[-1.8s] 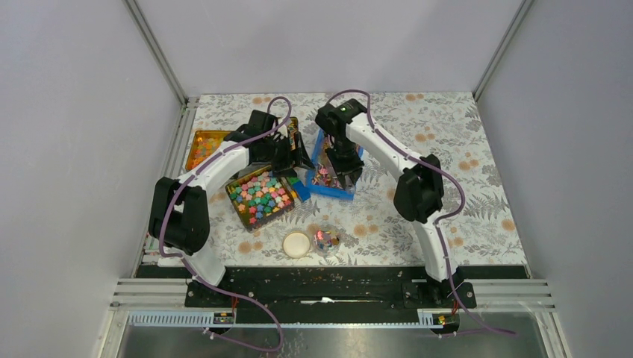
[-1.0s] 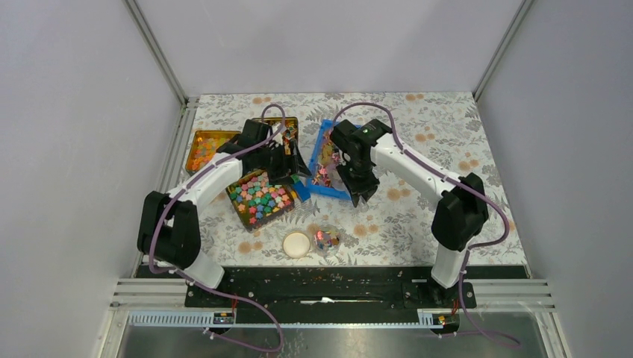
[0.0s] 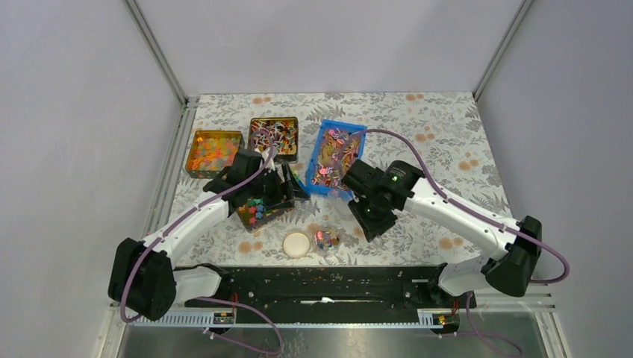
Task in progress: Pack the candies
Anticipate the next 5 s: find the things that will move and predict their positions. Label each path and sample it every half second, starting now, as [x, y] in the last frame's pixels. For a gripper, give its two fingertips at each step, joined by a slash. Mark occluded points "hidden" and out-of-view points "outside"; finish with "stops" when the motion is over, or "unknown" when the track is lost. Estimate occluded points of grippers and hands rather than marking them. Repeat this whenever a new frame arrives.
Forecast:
clear plastic scoop: [350, 215] [349, 234] [347, 252] [344, 261] [344, 257] [343, 255] [341, 250] [370, 225] hidden hidden hidden
robot's left gripper: [293, 205]/[308, 197] [292, 212]/[308, 205] [291, 214]/[307, 207] [291, 214]/[307, 207] [291, 214]/[307, 207] [291, 214]/[307, 208] [288, 217]/[305, 211] [280, 216]/[301, 217] [271, 193]/[294, 202] [268, 185]/[288, 206] [281, 201]/[294, 224]
robot's right gripper: [369, 239]/[376, 234] [369, 259]/[376, 254] [368, 277]/[375, 272] [366, 284]/[374, 279] [363, 278]/[371, 275] [360, 276]/[368, 274] [357, 269]/[365, 268] [379, 247]/[388, 245] [397, 231]/[406, 230] [393, 222]/[402, 221] [390, 218]/[398, 217]

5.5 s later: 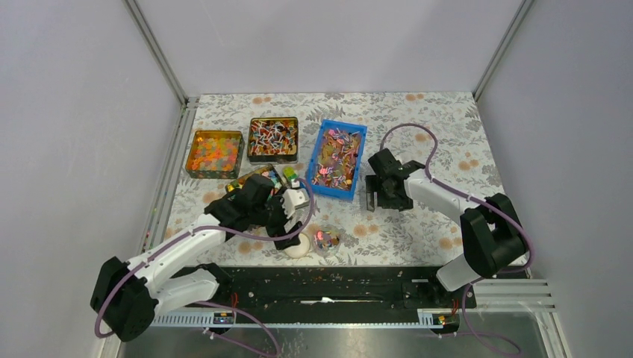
gold jar lid: [297, 244] [297, 244] [297, 244] [299, 242] hidden hidden [306, 149] [311, 149] stops
robot's left gripper: [290, 218]/[300, 241] [303, 229]/[314, 247] [306, 244]/[313, 255] [311, 249]/[311, 250] [307, 243]/[307, 243] [302, 210]/[302, 210] [306, 165]/[306, 166] [316, 160]/[316, 160] [318, 155]/[318, 155] stops
robot's right gripper: [373, 209]/[399, 208] [373, 199]/[399, 200] [377, 200]/[404, 201] [376, 200]/[403, 202] [374, 201]/[402, 202] [369, 188]/[397, 191] [350, 165]/[374, 171] [326, 139]/[341, 155] [311, 130]/[321, 150] [308, 131]/[316, 152] [308, 131]/[315, 151]

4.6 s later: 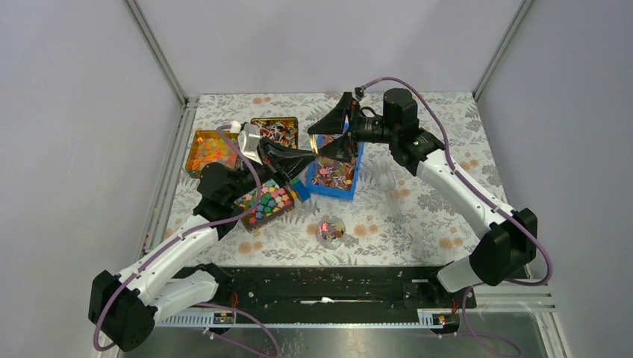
gold jar lid: [315, 145] [315, 150] [317, 162] [326, 191] [336, 220] [334, 230] stops
robot's left gripper: [317, 153]/[317, 153] [317, 152]/[317, 153] [305, 147]/[320, 165] [278, 176]/[300, 184] [266, 202]/[291, 201] [265, 211]/[290, 207] stops
robot's right gripper: [308, 131]/[316, 152] [308, 131]/[315, 151] [310, 149]/[320, 166] [321, 196]/[341, 198] [326, 232]/[348, 219] [322, 235]/[341, 216] [320, 236]/[338, 217] stops

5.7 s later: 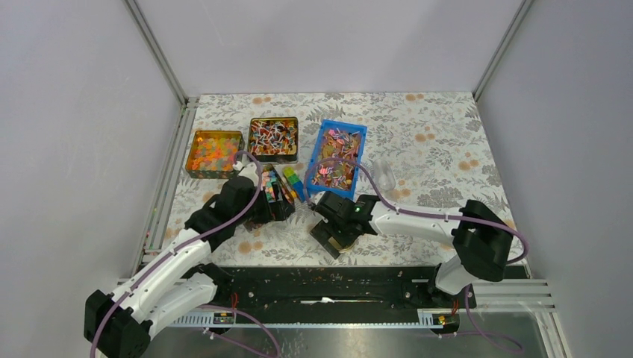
robot's left gripper: [269, 211]/[293, 208] [271, 204]/[295, 203] [272, 202]/[296, 202] [270, 202]/[295, 204] [274, 210]/[297, 212] [280, 216]/[301, 216] [297, 221]/[312, 220] [307, 227]/[320, 227] [315, 230]/[325, 229] [307, 214]/[325, 218] [295, 189]/[311, 212]
robot's right gripper: [332, 252]/[352, 231] [340, 254]/[360, 234] [336, 251]/[356, 231] [321, 241]/[341, 221] [334, 251]/[353, 231] [341, 252]/[361, 233] [347, 231]/[369, 225] [343, 231]/[361, 232] [344, 234]/[358, 236] [343, 235]/[360, 236] [344, 232]/[367, 229]

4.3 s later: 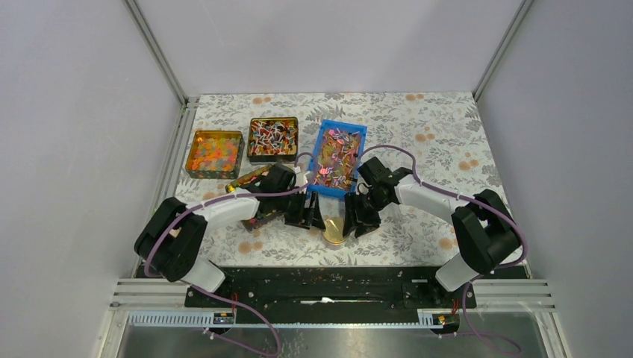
gold jar lid: [334, 230] [334, 230] [334, 230] [334, 230] [335, 230] [338, 228] [337, 228] [334, 226] [328, 217] stops
clear jar of candies: [334, 233] [334, 233] [334, 233] [334, 233] [334, 233] [336, 232] [336, 232] [332, 229] [325, 221] [318, 219] [318, 217]
robot's left gripper: [310, 227]/[325, 228] [300, 186]/[317, 205] [299, 209]/[312, 233] [313, 226]/[322, 251] [326, 221]/[334, 247] [335, 220]/[341, 246] [340, 222]/[345, 245] [337, 222]/[341, 246] [328, 209]/[332, 236] [318, 211]/[321, 237] [323, 212]/[323, 238]
robot's right gripper: [344, 235]/[355, 236] [344, 235]/[366, 233] [346, 225]/[368, 220] [349, 221]/[373, 214] [352, 209]/[376, 200] [356, 193]/[380, 182] [360, 193]/[384, 181] [358, 192]/[381, 178] [347, 182]/[366, 160] [341, 189]/[350, 159] [339, 217]/[337, 185]

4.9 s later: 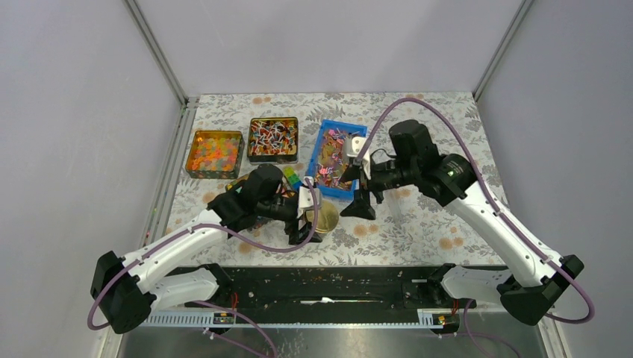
robot's left gripper: [323, 212]/[323, 239] [325, 210]/[324, 236] [325, 208]/[325, 235] [326, 204]/[326, 232] [326, 203]/[326, 230] [325, 203]/[325, 231] [324, 204]/[324, 231] [324, 205]/[323, 232] [324, 204]/[324, 232] [324, 205]/[324, 232] [320, 196]/[325, 222]
robot's right gripper: [340, 213]/[339, 181] [331, 231]/[325, 198] [326, 228]/[323, 197] [324, 226]/[322, 195] [333, 224]/[337, 191] [337, 220]/[340, 186] [327, 221]/[325, 188] [324, 224]/[321, 191] [324, 224]/[320, 193] [323, 223]/[320, 193] [317, 213]/[322, 186]

